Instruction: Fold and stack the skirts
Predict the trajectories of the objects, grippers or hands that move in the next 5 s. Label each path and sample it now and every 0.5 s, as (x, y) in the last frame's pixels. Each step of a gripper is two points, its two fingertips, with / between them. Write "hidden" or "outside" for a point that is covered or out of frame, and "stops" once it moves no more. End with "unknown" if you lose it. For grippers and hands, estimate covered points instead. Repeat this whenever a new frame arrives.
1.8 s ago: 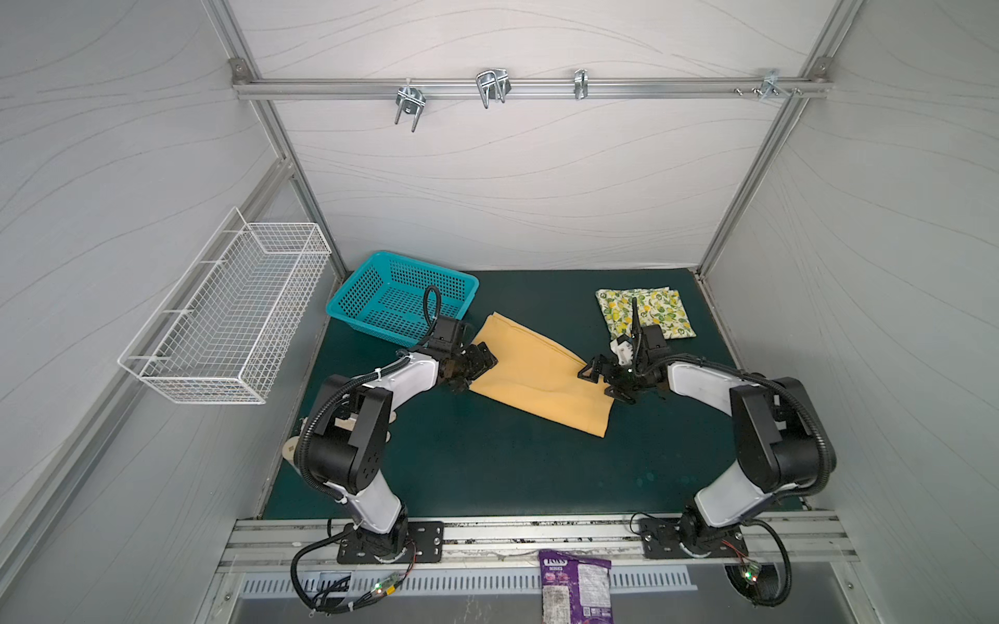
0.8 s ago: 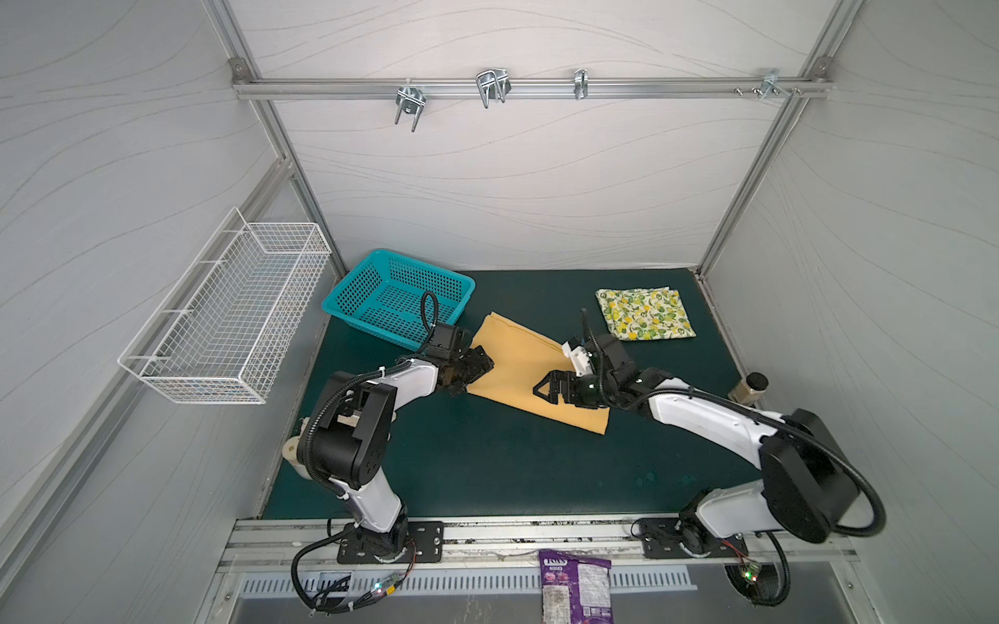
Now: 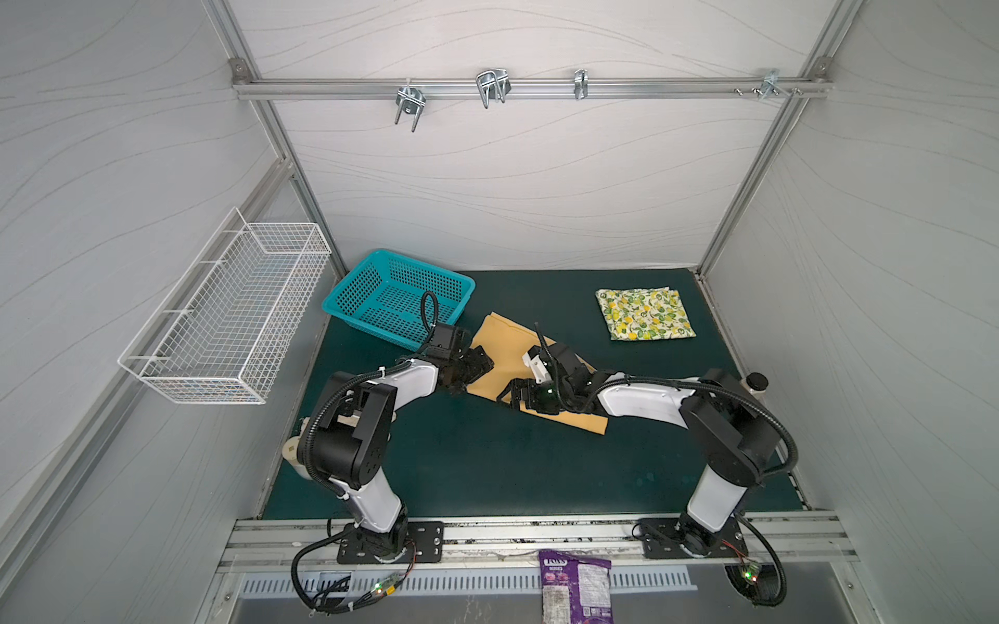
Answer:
robot's left gripper: (467, 381)/(491, 364) (467, 381)/(491, 364) (467, 381)/(491, 364) (467, 381)/(491, 364) (467, 381)/(491, 364) (471, 395)/(493, 377) (458, 431)/(480, 411) (455, 397)/(485, 379) (452, 397)/(481, 378) (454, 390)/(481, 370) (464, 384)/(490, 364)
robot's right gripper: (496, 398)/(524, 401) (511, 410)/(538, 414) (525, 386)/(552, 389) (553, 403)/(579, 412) (575, 401)/(600, 414) (578, 380)/(600, 394) (586, 369)/(611, 384) (590, 364)/(617, 377) (592, 375)/(621, 390) stops

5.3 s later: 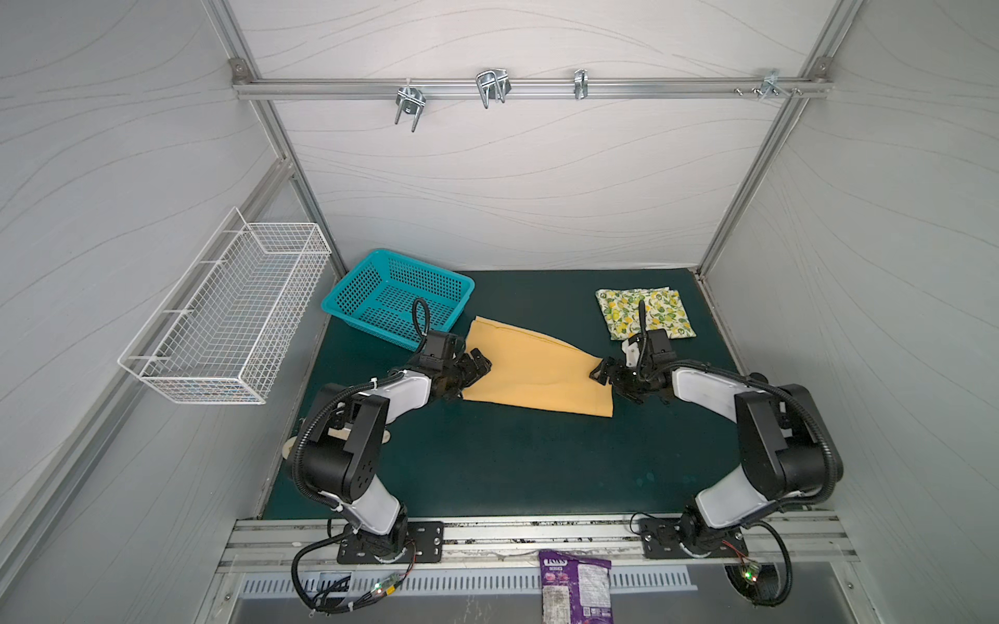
yellow skirt: (531, 370) (535, 372) (540, 375) (545, 378) (551, 384) (555, 390) (550, 388) (538, 389) (529, 390) stops
robot's left gripper: (463, 384)/(489, 365) (463, 384)/(489, 365) (464, 383)/(489, 365) (478, 400)/(504, 384) (493, 415)/(524, 402) (502, 395)/(532, 383) (504, 395)/(533, 383) (509, 392)/(536, 381) (509, 393)/(535, 381) (506, 398)/(533, 386) (499, 402)/(526, 389)
robot's right gripper: (591, 376)/(615, 389) (593, 374)/(608, 383) (602, 382)/(602, 383) (616, 379)/(617, 379) (625, 372)/(626, 372) (619, 370)/(619, 370) (604, 360)/(604, 360) (565, 358)/(566, 359) (541, 358)/(541, 358) (529, 365)/(529, 365) (523, 373)/(523, 373)

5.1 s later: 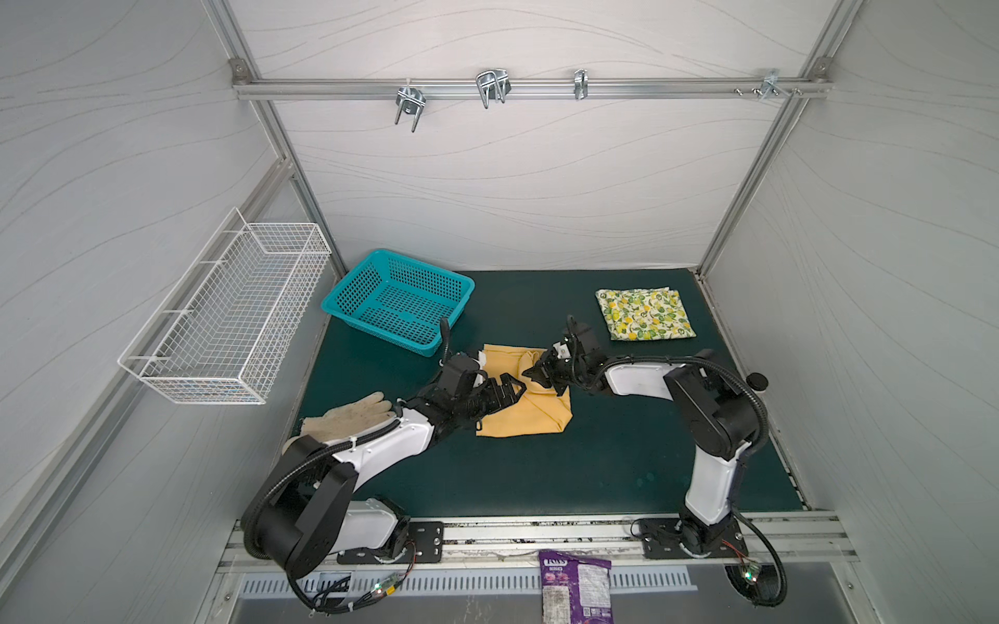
robot's left gripper: (497, 400)/(524, 388) (491, 419)/(518, 407) (497, 412)/(522, 400) (496, 412)/(522, 400) (493, 413)/(519, 401) (493, 412)/(519, 400) (492, 412)/(518, 400) (490, 411)/(517, 398) (486, 413)/(513, 400) (474, 419)/(503, 406) (486, 388)/(514, 374)
robot's right gripper: (522, 373)/(523, 373) (517, 373)/(518, 374) (508, 367)/(512, 376) (494, 344)/(505, 373) (485, 332)/(498, 360) (488, 315)/(510, 336) (508, 343)/(535, 360) (500, 365)/(526, 381) (498, 385)/(522, 403) (493, 383)/(518, 401) (519, 321)/(539, 341)

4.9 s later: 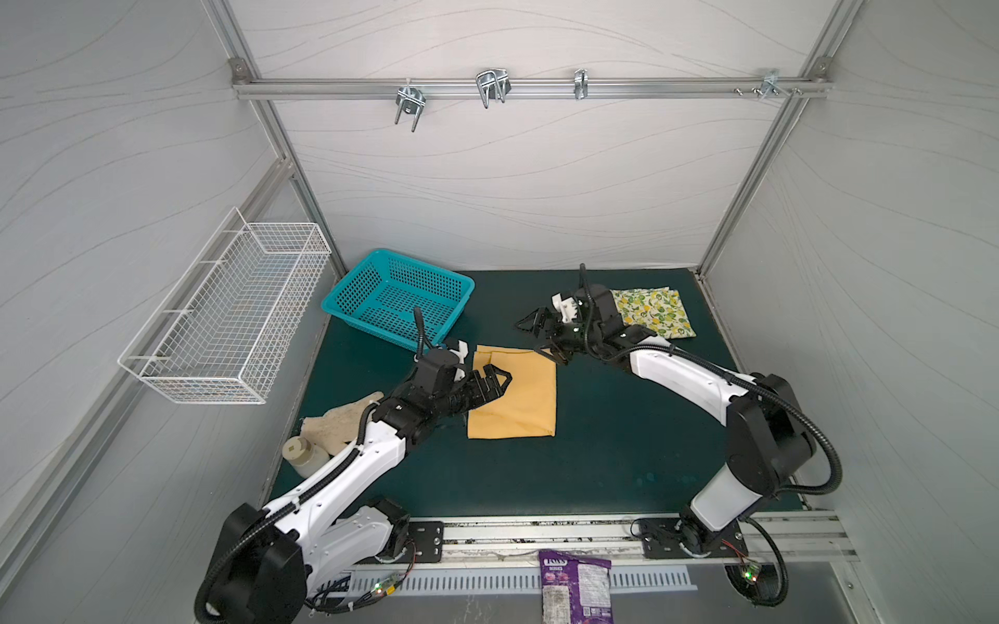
robot's left gripper: (481, 390)/(510, 377) (501, 390)/(527, 374) (495, 412)/(520, 395) (492, 412)/(518, 396) (492, 378)/(518, 364) (489, 369)/(516, 355) (489, 385)/(513, 367) (494, 406)/(514, 386) (478, 395)/(500, 377) (470, 406)/(494, 388) (453, 390)/(481, 372)
robot's right gripper: (514, 325)/(534, 345) (522, 334)/(542, 356) (523, 339)/(541, 361) (530, 353)/(546, 374) (535, 375)/(552, 396) (523, 363)/(545, 380) (527, 321)/(547, 337) (525, 354)/(545, 372) (530, 367)/(548, 385) (528, 342)/(551, 356) (531, 377)/(561, 381)

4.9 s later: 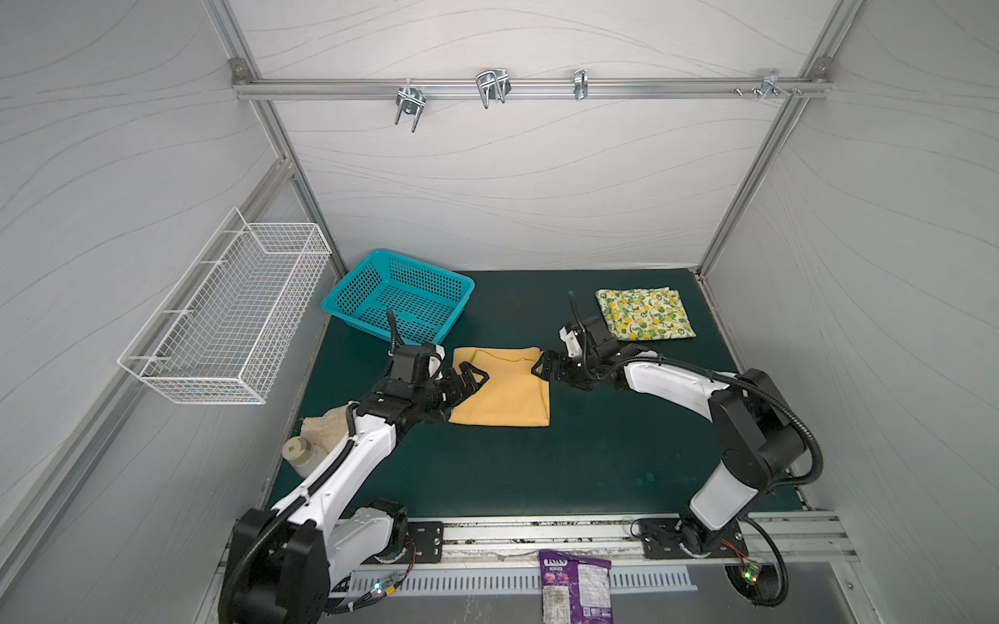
yellow skirt: (501, 387) (501, 387) (501, 387) (498, 384) (520, 365) (561, 344) (604, 323) (638, 307) (638, 315) stops
robot's left gripper: (461, 395)/(486, 376) (427, 416)/(460, 397) (426, 421)/(459, 403) (430, 421)/(462, 402) (439, 413)/(469, 395) (447, 408)/(476, 391) (446, 406)/(474, 389) (447, 408)/(476, 391) (446, 413)/(474, 395) (438, 393)/(468, 374) (405, 366)/(443, 353)
robot's right gripper: (532, 370)/(561, 376) (526, 388)/(554, 389) (526, 389)/(539, 390) (530, 386)/(531, 386) (549, 353)/(550, 353) (592, 306)/(593, 306) (638, 276)/(639, 276) (670, 306)/(672, 306) (668, 325)/(679, 326) (664, 291)/(694, 299) (621, 322)/(660, 328)

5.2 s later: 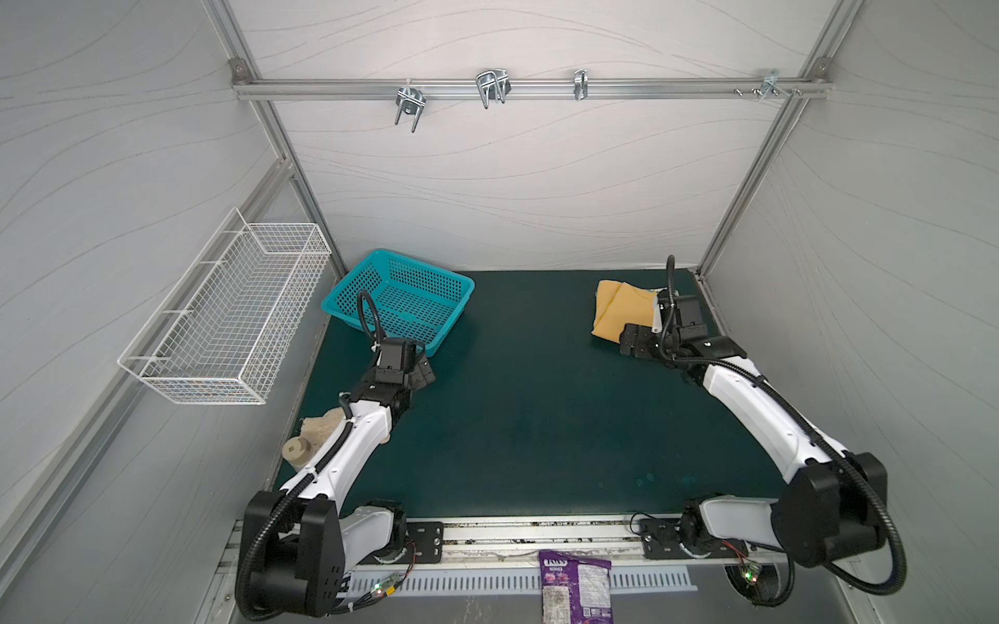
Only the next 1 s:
robot's right gripper: (624, 336)/(663, 343) (625, 361)/(662, 362) (631, 360)/(670, 360)

